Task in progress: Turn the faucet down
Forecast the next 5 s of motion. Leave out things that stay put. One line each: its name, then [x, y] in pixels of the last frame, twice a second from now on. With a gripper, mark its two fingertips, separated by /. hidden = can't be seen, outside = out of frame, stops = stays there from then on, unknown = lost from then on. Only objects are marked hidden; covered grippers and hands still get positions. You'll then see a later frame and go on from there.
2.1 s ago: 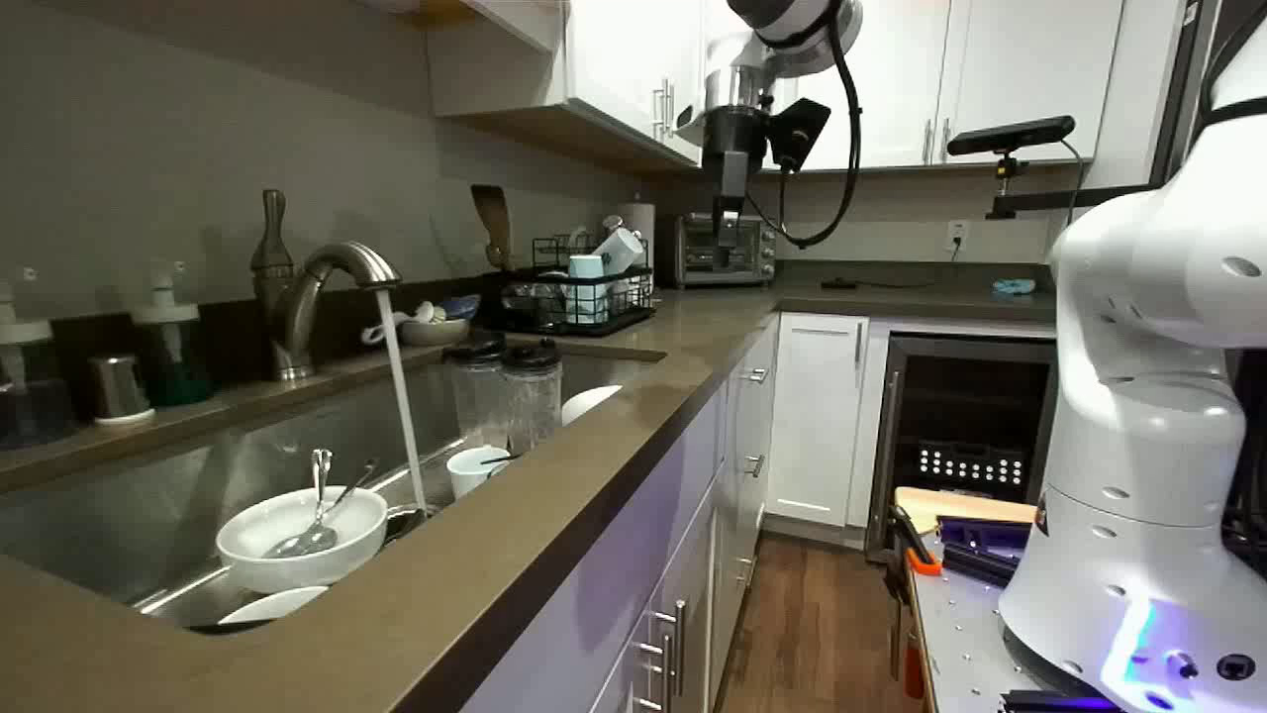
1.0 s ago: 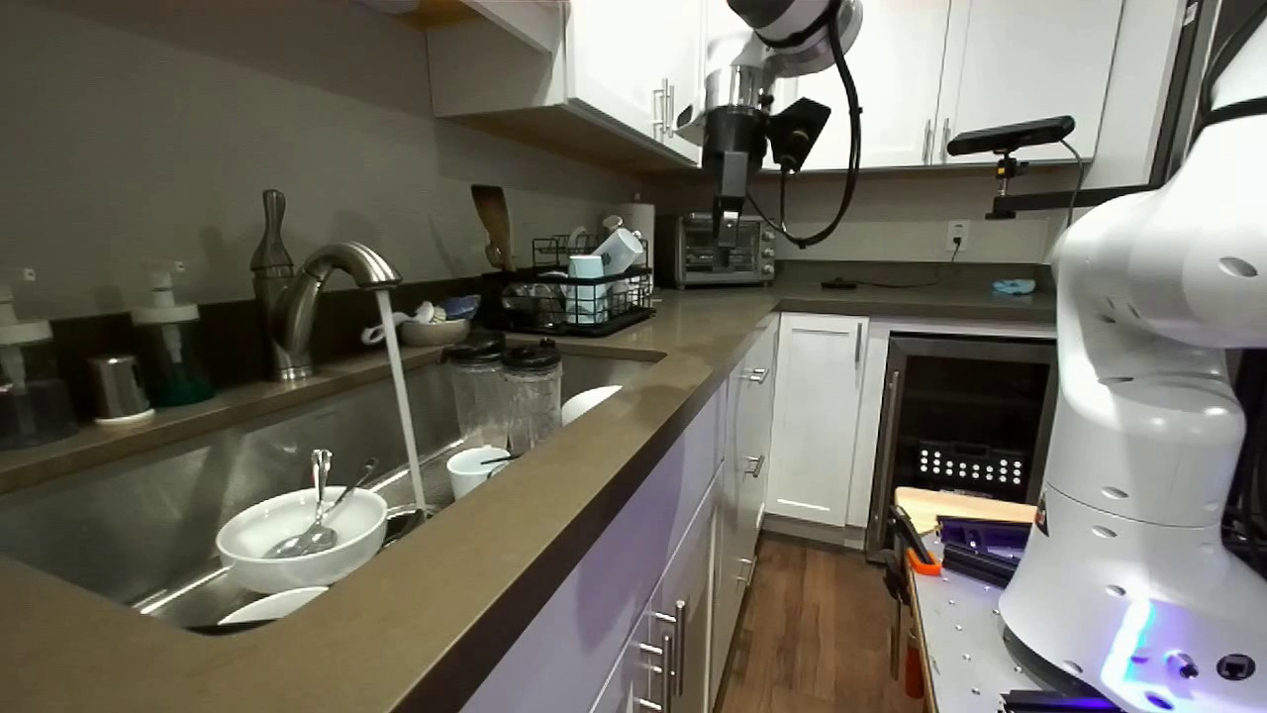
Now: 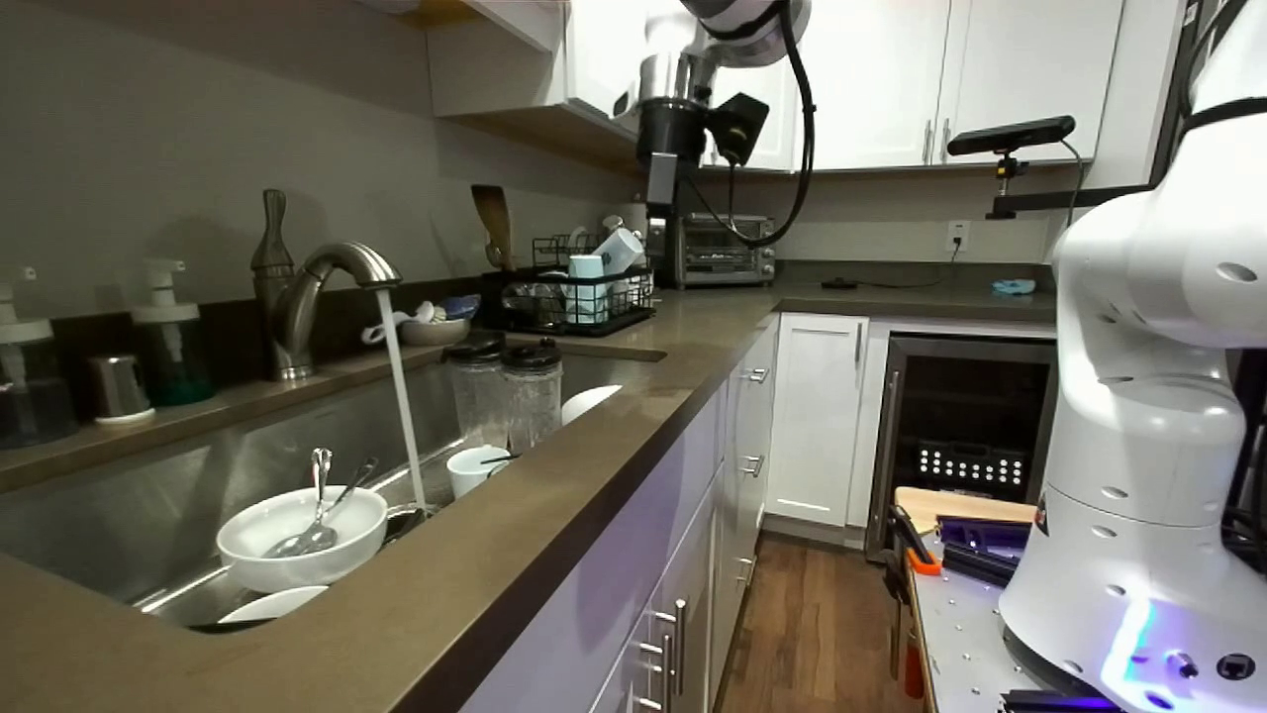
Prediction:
gripper: [660, 270]/[657, 260] [591, 241]/[574, 232] [527, 222]/[501, 217] [496, 216]/[461, 212] [488, 219]/[452, 215] [469, 215]/[430, 212] [437, 212]/[390, 209] [422, 197]/[375, 194] [392, 166]/[351, 161] [359, 170]/[319, 166] [323, 166]/[289, 161]

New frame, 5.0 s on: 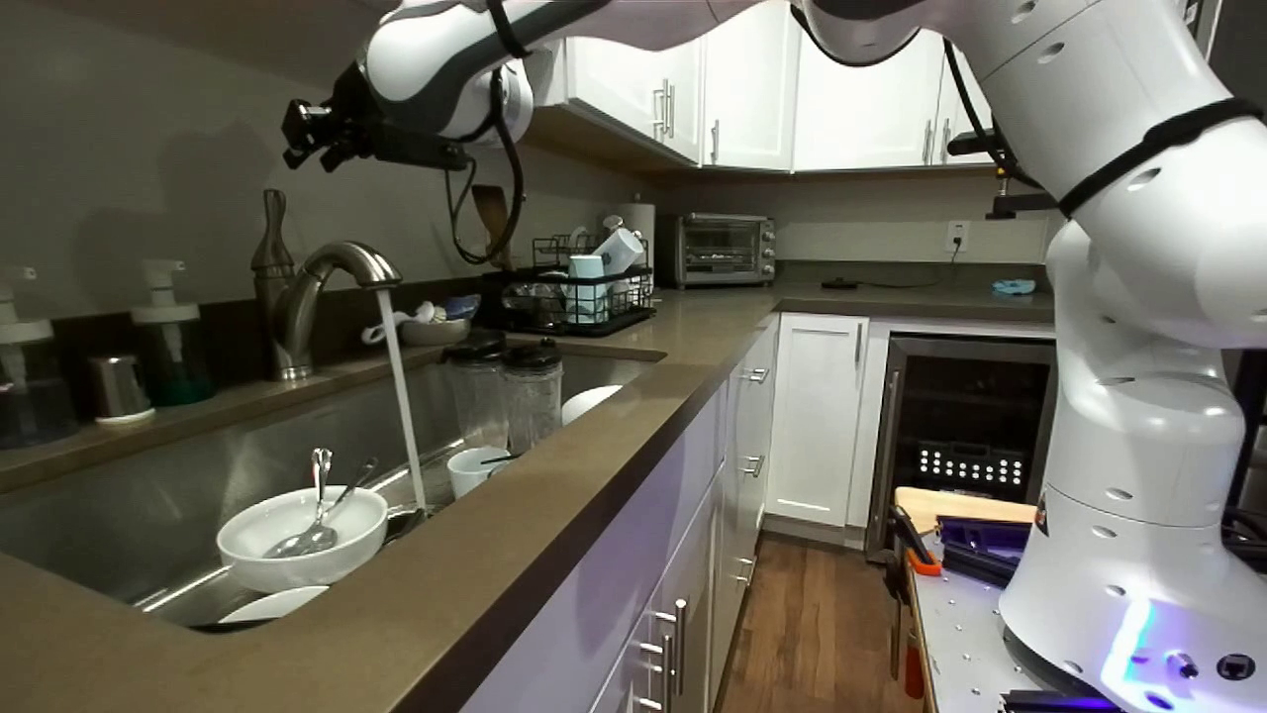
gripper: [323, 166]/[289, 161] [290, 165]/[273, 163] [289, 161]/[280, 159] [273, 169]/[269, 169] [263, 182]/[261, 182] [263, 187]/[261, 187] [264, 194]/[263, 194] [267, 201]/[266, 201] [271, 200]/[270, 200] [284, 199]/[282, 199] [285, 191]/[284, 191]

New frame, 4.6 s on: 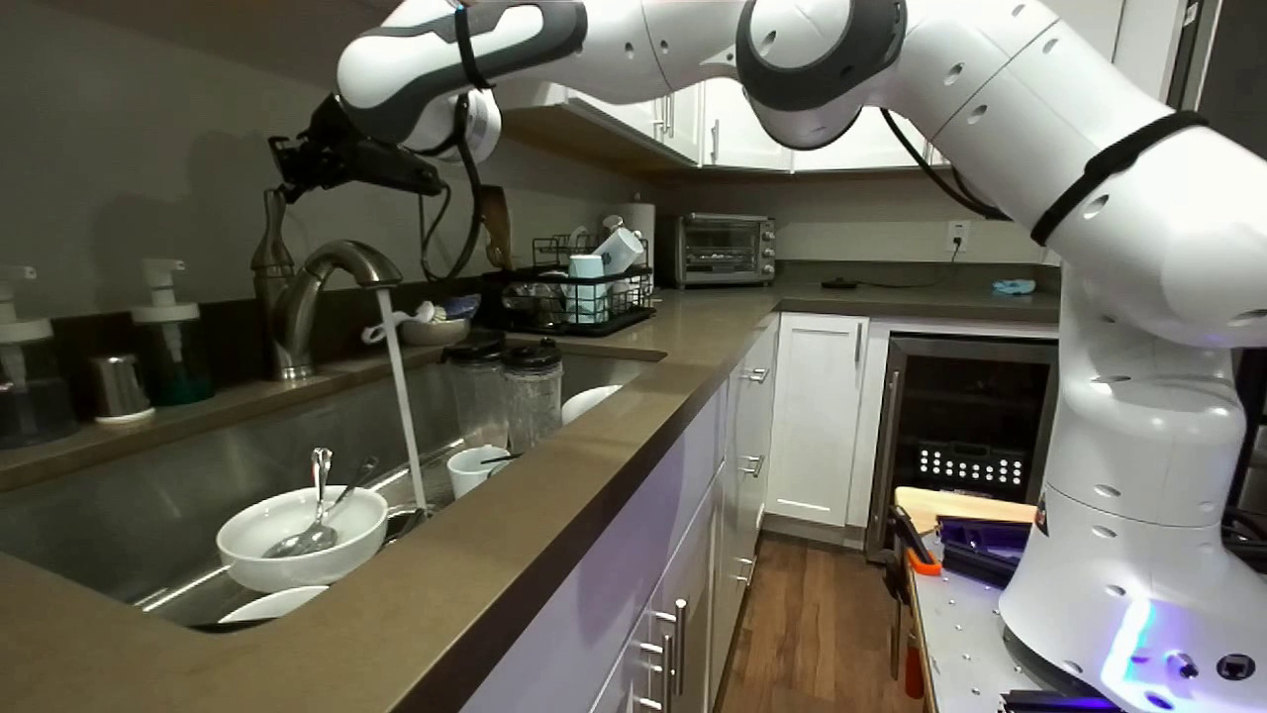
gripper: [285, 198]/[283, 197] [285, 189]/[283, 188] [270, 175]/[269, 175] [261, 182]/[259, 181] [262, 190]/[261, 190] [263, 193]/[262, 193] [268, 197]/[266, 197] stops

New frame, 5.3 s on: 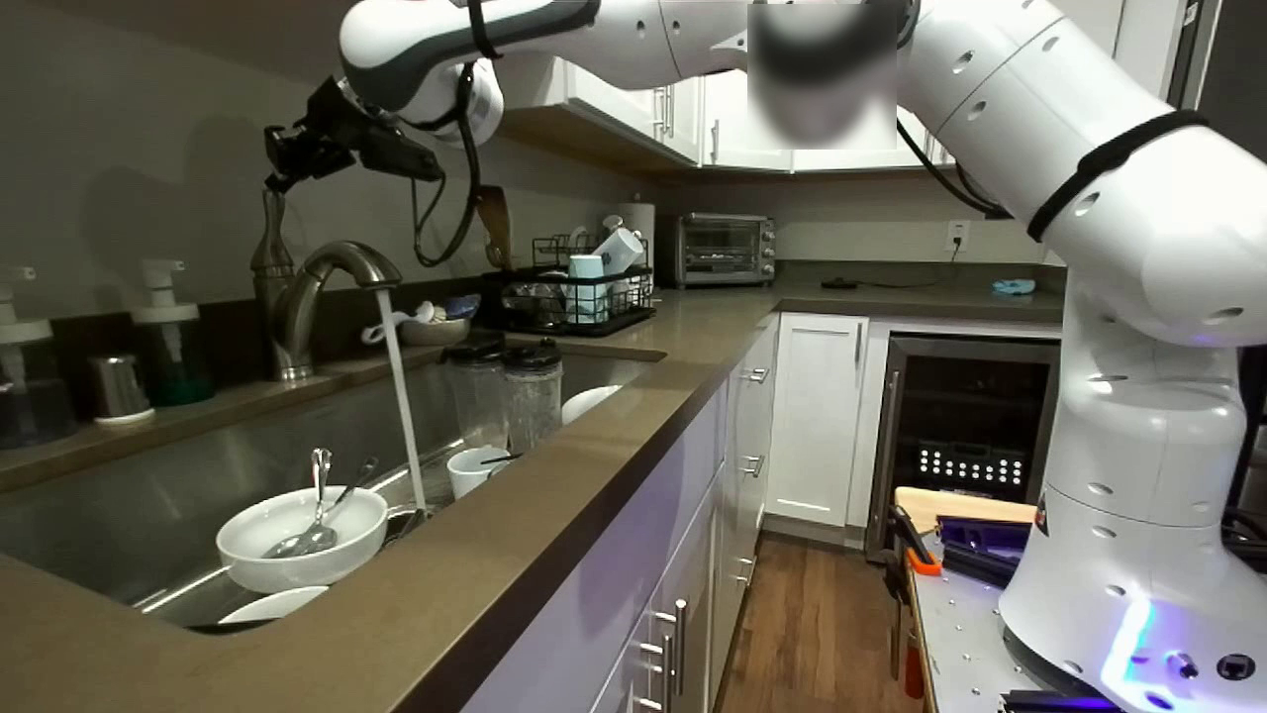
gripper: [273, 189]/[272, 189] [253, 182]/[252, 182] [249, 180]/[247, 179] [251, 184]/[250, 184] [259, 193]/[257, 192] [262, 193]/[261, 193] [263, 193]/[261, 193] [262, 193]/[260, 193] [266, 197]/[265, 197] [281, 214]/[280, 214] [285, 214]/[284, 214]

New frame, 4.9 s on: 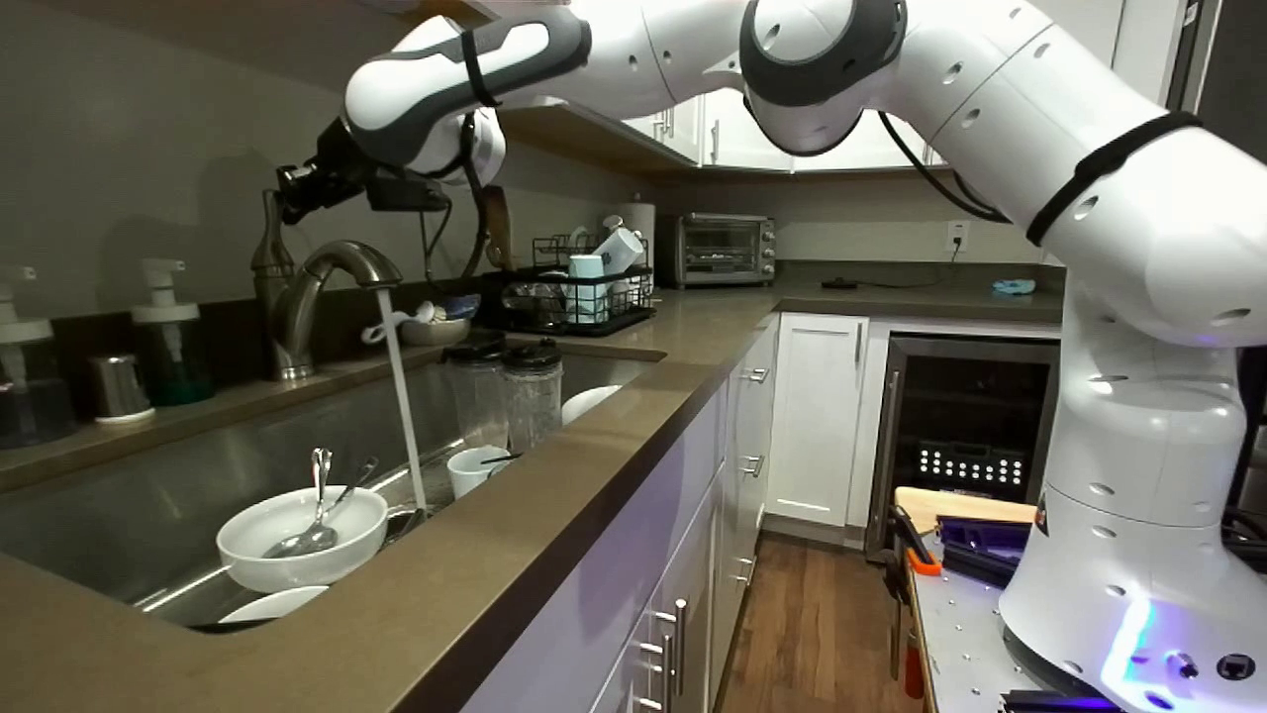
gripper: [286, 218]/[285, 218] [278, 185]/[277, 185] [275, 184]/[274, 184] [264, 184]/[263, 184] stops

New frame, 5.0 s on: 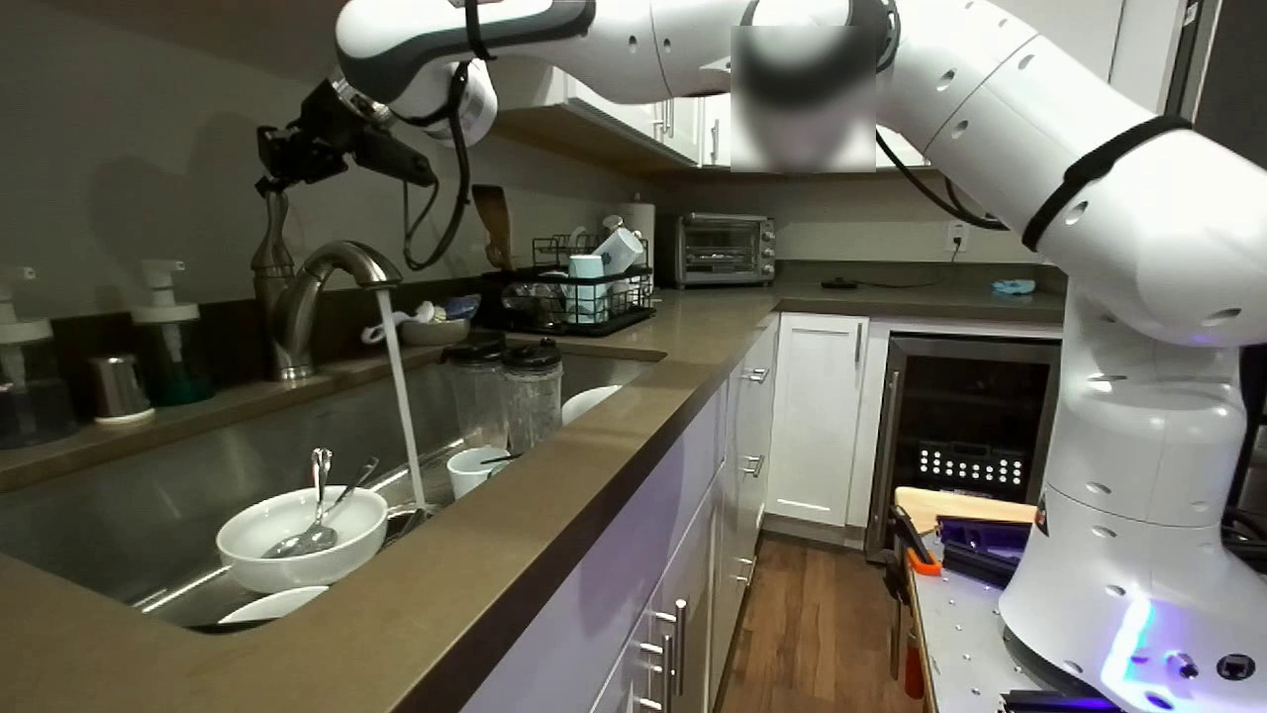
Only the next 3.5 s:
gripper: [265, 194]/[263, 193] [270, 195]/[268, 195] [283, 205]/[282, 204] [298, 209]/[296, 209] [332, 220]/[331, 220] [362, 205]/[361, 205] [408, 183]/[407, 183] [438, 179]/[437, 179]

